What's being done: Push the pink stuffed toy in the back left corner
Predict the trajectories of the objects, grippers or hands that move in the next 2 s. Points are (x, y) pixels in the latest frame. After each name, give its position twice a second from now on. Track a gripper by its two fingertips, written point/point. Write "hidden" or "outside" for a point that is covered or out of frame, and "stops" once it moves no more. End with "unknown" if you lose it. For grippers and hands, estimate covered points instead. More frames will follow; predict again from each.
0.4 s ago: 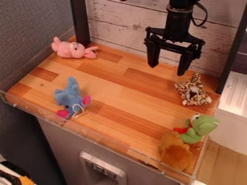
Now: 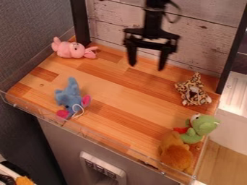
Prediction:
black robot gripper: (132, 66)/(161, 71) (90, 57)/(116, 56) (79, 47)/(102, 46) (80, 46)/(102, 47) (82, 52)/(104, 52)

